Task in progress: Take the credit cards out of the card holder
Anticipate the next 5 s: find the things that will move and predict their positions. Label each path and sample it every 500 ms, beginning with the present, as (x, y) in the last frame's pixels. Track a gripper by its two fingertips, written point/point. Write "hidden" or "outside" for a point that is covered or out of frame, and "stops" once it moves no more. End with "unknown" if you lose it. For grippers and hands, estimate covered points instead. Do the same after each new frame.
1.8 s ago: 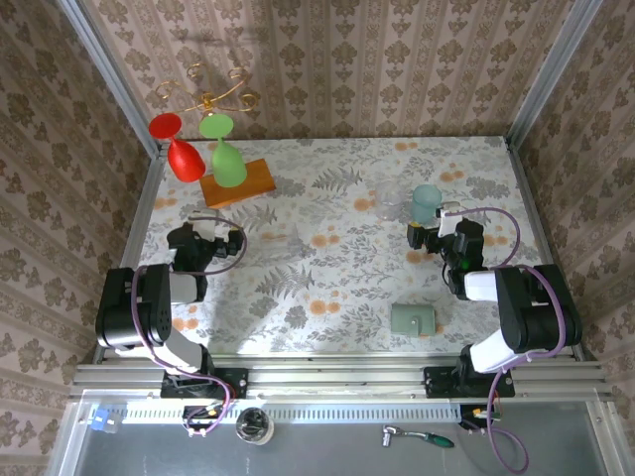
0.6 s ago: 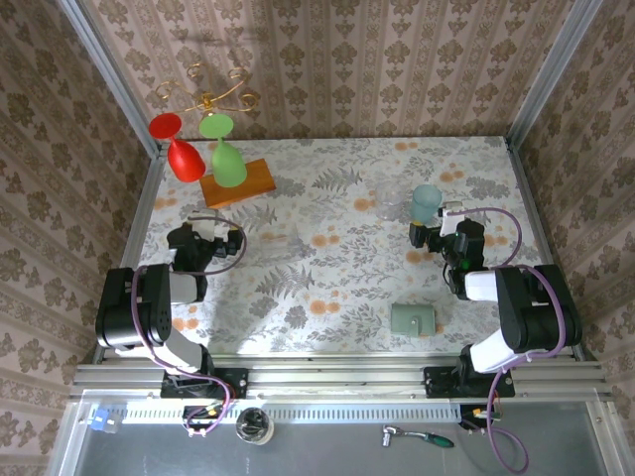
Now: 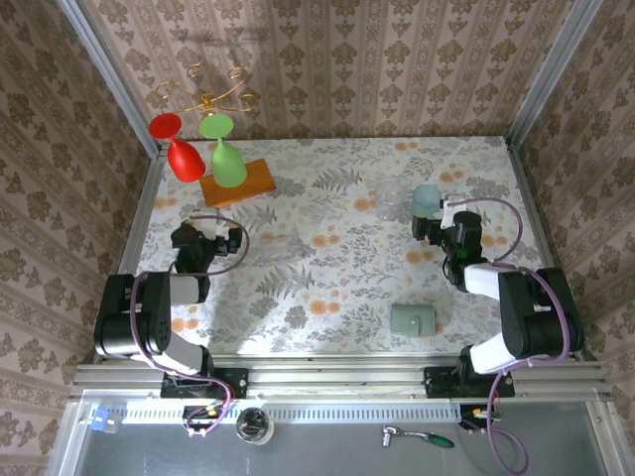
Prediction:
clear plastic tray: (279, 243) (279, 243) (279, 243) (280, 243) (286, 241) (297, 234) (309, 228) (317, 224) (324, 220) stops
robot's left gripper: (201, 220)/(235, 224) (205, 200)/(241, 202) (241, 228)/(272, 224) (257, 251)/(281, 242) (269, 252)/(290, 242) (287, 242)/(307, 232) (298, 232)/(317, 223) (305, 224)/(322, 214) (306, 222)/(324, 212) (301, 222)/(319, 212) (294, 229)/(313, 219)
robot's right gripper: (420, 215)/(454, 214) (408, 205)/(441, 203) (369, 223)/(399, 219) (335, 239)/(356, 238) (312, 244)/(329, 243) (316, 238)/(331, 238) (325, 226)/(339, 227) (332, 214)/(342, 216) (333, 214)/(345, 216) (337, 206)/(351, 208) (366, 248)/(383, 250)

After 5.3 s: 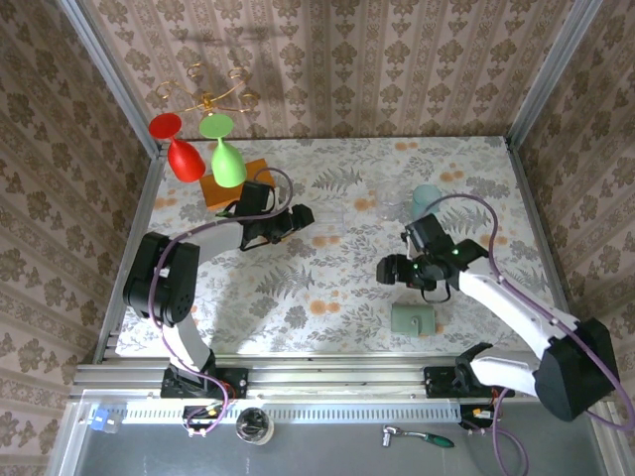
green card holder: (413, 319) (413, 319) (413, 319) (412, 318) (409, 314) (406, 312) (406, 312) (406, 312) (390, 303) (360, 287) (337, 275)
robot's left gripper: (294, 230)/(312, 220) (298, 232)/(316, 222) (299, 235)/(317, 224) (299, 236)/(316, 226) (293, 237)/(311, 226) (291, 237)/(308, 226) (291, 238)/(308, 227) (291, 239)/(308, 228) (290, 239)/(307, 227) (287, 237)/(305, 226) (283, 243)/(301, 231)
robot's right gripper: (381, 276)/(406, 280) (394, 308)/(428, 326) (399, 316)/(428, 342) (402, 307)/(428, 335) (403, 296)/(427, 321) (401, 292)/(425, 312) (398, 296)/(425, 312) (400, 298)/(425, 311) (392, 287)/(416, 297) (355, 272)/(377, 275) (324, 263)/(346, 262)

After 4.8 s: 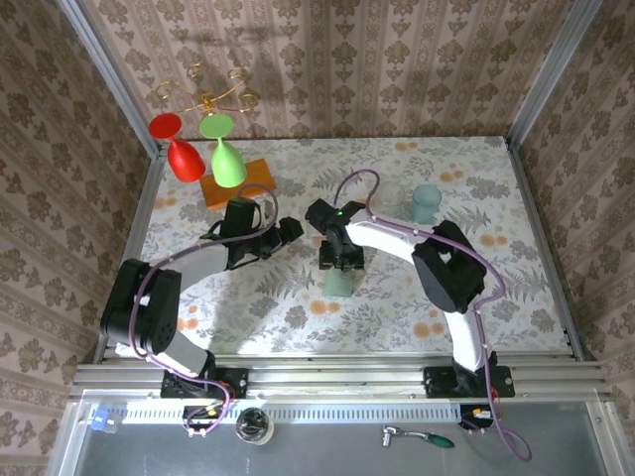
green card holder: (339, 277) (332, 270) stops
robot's left gripper: (284, 243)/(302, 231) (279, 246)/(298, 233) (277, 241)/(297, 228) (279, 243)/(299, 230) (284, 244)/(304, 232) (295, 244)/(314, 233) (308, 259)/(318, 252) (316, 260)/(318, 259) (309, 268)/(310, 268) stops
robot's right gripper: (331, 266)/(352, 267) (322, 261)/(344, 260) (311, 256)/(337, 254) (310, 257)/(334, 256) (314, 260)/(338, 260) (320, 257)/(346, 258) (334, 263)/(357, 264) (335, 263)/(352, 264) (326, 263)/(341, 262) (324, 268)/(336, 267) (327, 271)/(336, 269)

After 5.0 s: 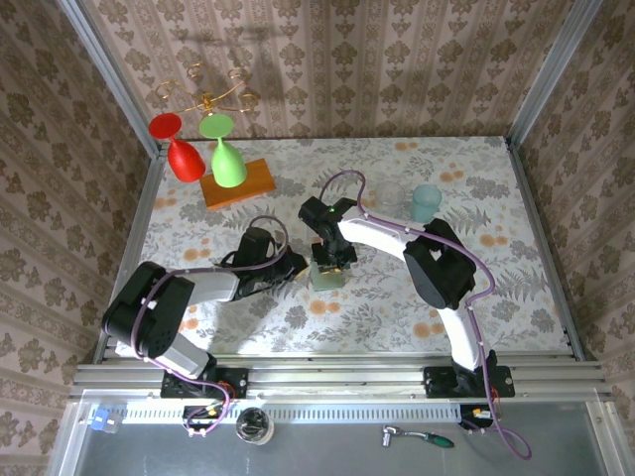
robot's left gripper: (308, 265)/(308, 265) (316, 264)/(316, 263) (321, 266)/(321, 266) (322, 267)/(323, 267) (324, 267)/(325, 266) (326, 267)/(327, 267) (328, 268)/(328, 267) (327, 267)/(327, 267) (326, 267)/(330, 264) stops
robot's right gripper: (327, 271)/(336, 269) (330, 270)/(332, 270) (332, 269)/(333, 269) (337, 267)/(337, 267) (340, 265)/(341, 265) (344, 263)/(345, 263) (363, 256)/(363, 256) (362, 258)/(364, 257) (352, 258)/(359, 257) (350, 258)/(357, 257) (349, 263)/(354, 262)

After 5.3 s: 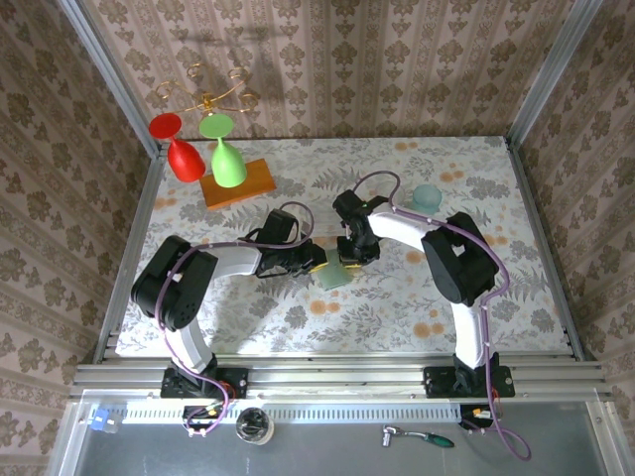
robot's left gripper: (324, 263)/(328, 261) (315, 261)/(319, 259) (299, 267)/(302, 264) (287, 269)/(291, 267) (287, 271)/(291, 269) (307, 272)/(308, 272) (312, 269)/(313, 268) (309, 272)/(309, 271) (303, 271)/(303, 270) stops
robot's right gripper: (348, 265)/(351, 265) (355, 263)/(357, 263) (355, 263)/(357, 263) (343, 254)/(344, 254) (339, 253)/(340, 253) (352, 257)/(354, 256) (368, 261)/(370, 260) (367, 266)/(369, 266) (362, 269)/(363, 269) (364, 269)/(367, 269) (367, 269)/(376, 268)

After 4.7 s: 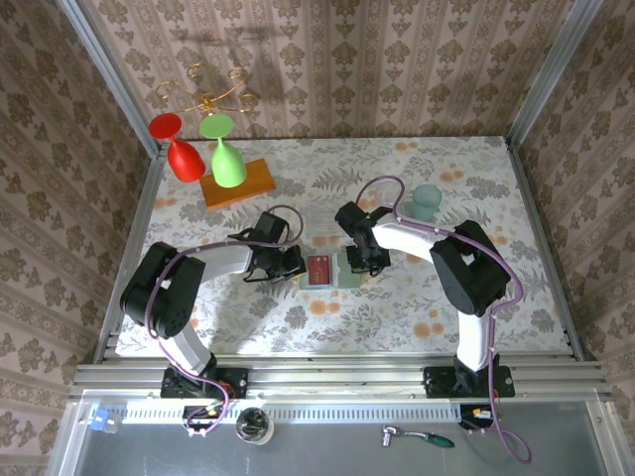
robot's left gripper: (303, 272)/(304, 271) (304, 274)/(305, 274) (305, 275)/(306, 275) (305, 270)/(306, 270) (311, 269)/(312, 269) (316, 270)/(317, 269) (316, 268)/(318, 267) (315, 268)/(317, 267) (313, 267)/(314, 267) stops
robot's right gripper: (365, 269)/(369, 269) (369, 269)/(380, 268) (380, 269)/(393, 268) (380, 265)/(394, 264) (373, 254)/(386, 252) (356, 262)/(370, 263) (353, 273)/(366, 274) (353, 272)/(367, 274) (339, 262)/(351, 264) (328, 261)/(336, 262) (327, 265)/(335, 267)

